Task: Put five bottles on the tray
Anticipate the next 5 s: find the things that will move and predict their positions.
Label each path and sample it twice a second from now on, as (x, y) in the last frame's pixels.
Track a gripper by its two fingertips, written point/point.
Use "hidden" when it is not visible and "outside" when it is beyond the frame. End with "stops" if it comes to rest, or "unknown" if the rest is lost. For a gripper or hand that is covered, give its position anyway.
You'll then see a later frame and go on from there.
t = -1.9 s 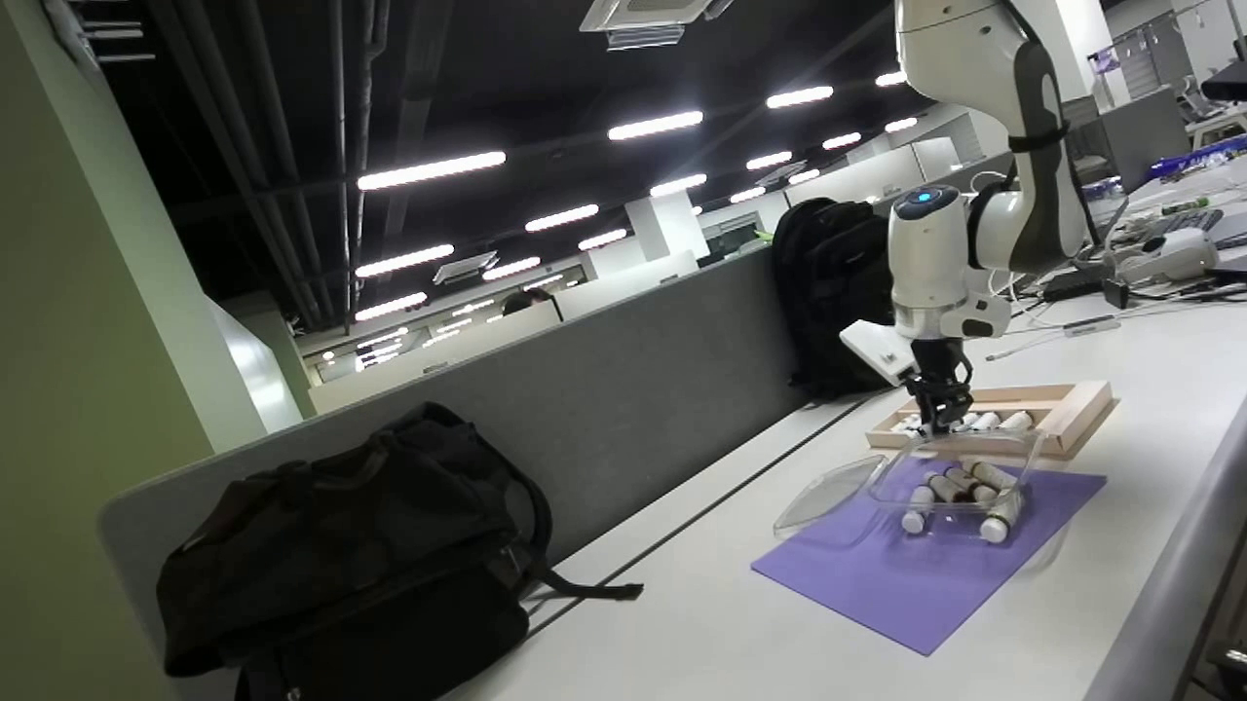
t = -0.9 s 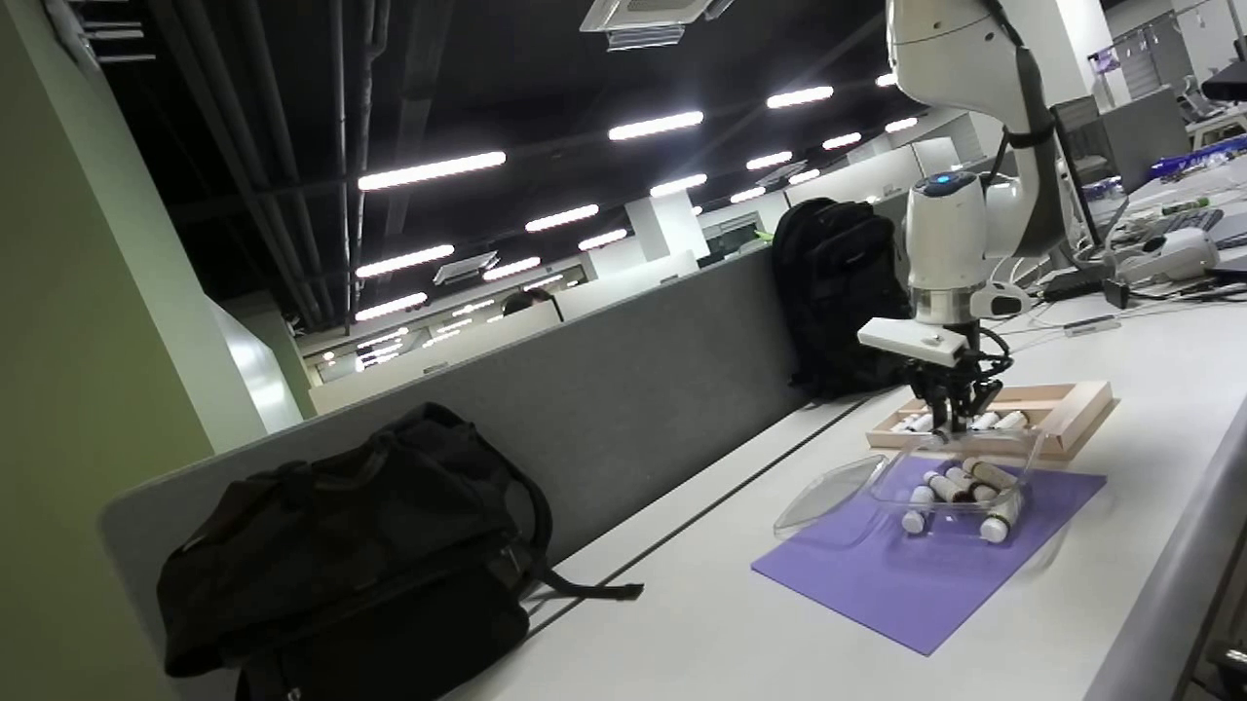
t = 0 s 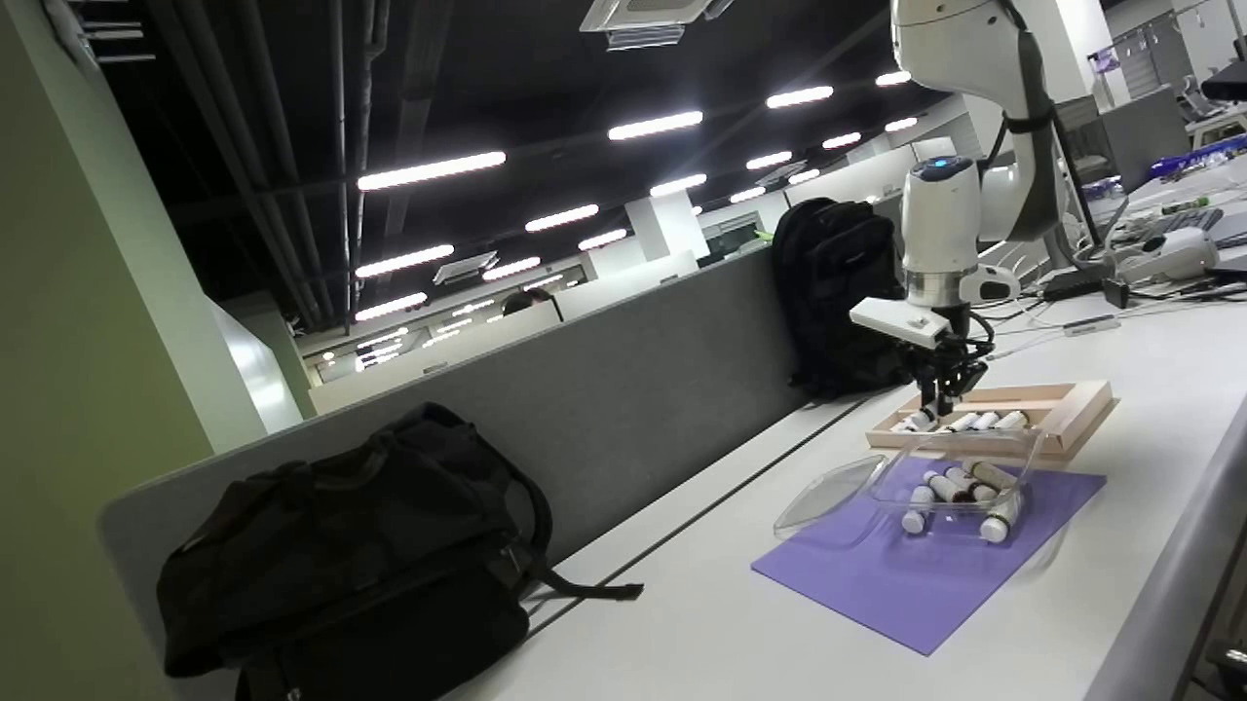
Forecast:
gripper: (943, 413)/(928, 406) (940, 407)/(926, 401) (922, 400)/(907, 394) (931, 413)/(917, 407) (938, 414)/(923, 407) (939, 413)/(924, 407) (947, 419)/(921, 408) (947, 418)/(899, 395) (923, 427)/(869, 404) (937, 451)/(868, 433) (971, 489)/(892, 475)

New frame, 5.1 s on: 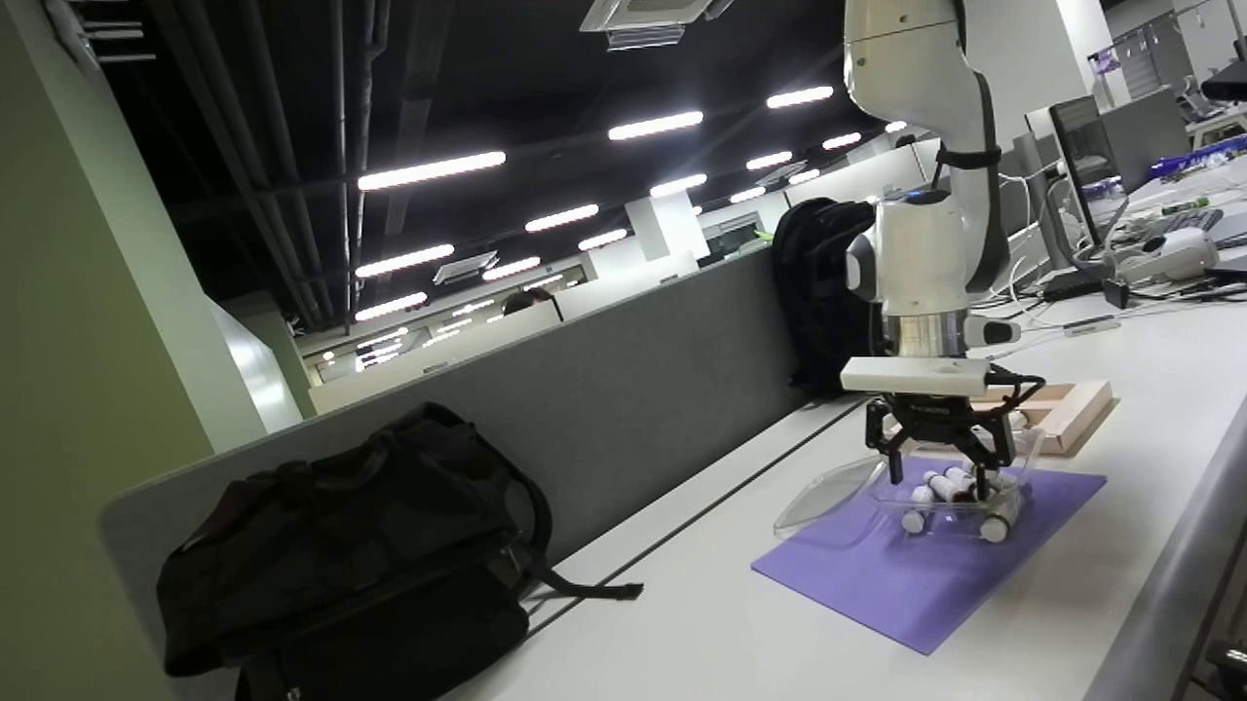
white-capped small bottle: (918, 510) (920, 510) (916, 510) (912, 510) (924, 509) (935, 501) (922, 484) (911, 462) (924, 445) (923, 428) (910, 402)
white-capped small bottle: (1001, 516) (1005, 516) (1002, 517) (998, 518) (997, 518) (992, 518) (988, 518) (988, 518) (978, 514) (949, 503) (951, 506)
gripper: (981, 496)/(901, 483) (991, 504)/(908, 492) (972, 501)/(891, 487) (980, 519)/(898, 503) (972, 525)/(905, 511) (952, 526)/(921, 519) (929, 506)/(906, 501) (918, 490)/(896, 484) (935, 465)/(915, 459) (932, 450)/(913, 444) (908, 428)/(889, 421)

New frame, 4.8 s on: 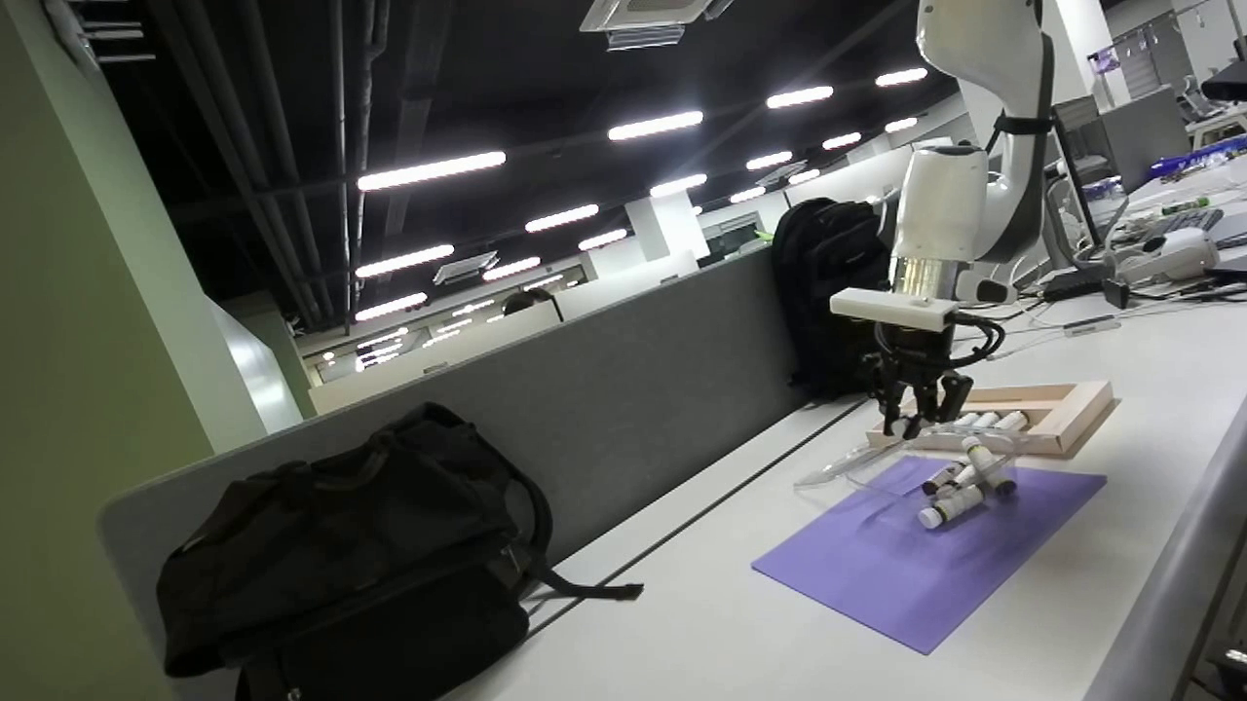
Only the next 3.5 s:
white-capped small bottle: (904, 421) (922, 378) (980, 380) (991, 404) (998, 419) (998, 420) (1001, 419) (1009, 419)
gripper: (911, 442)/(892, 435) (927, 394)/(910, 388) (984, 397)/(966, 391) (1002, 425)/(984, 419) (1008, 436)/(989, 430) (1004, 437)/(986, 431) (1007, 436)/(988, 429) (1019, 433)/(999, 427)

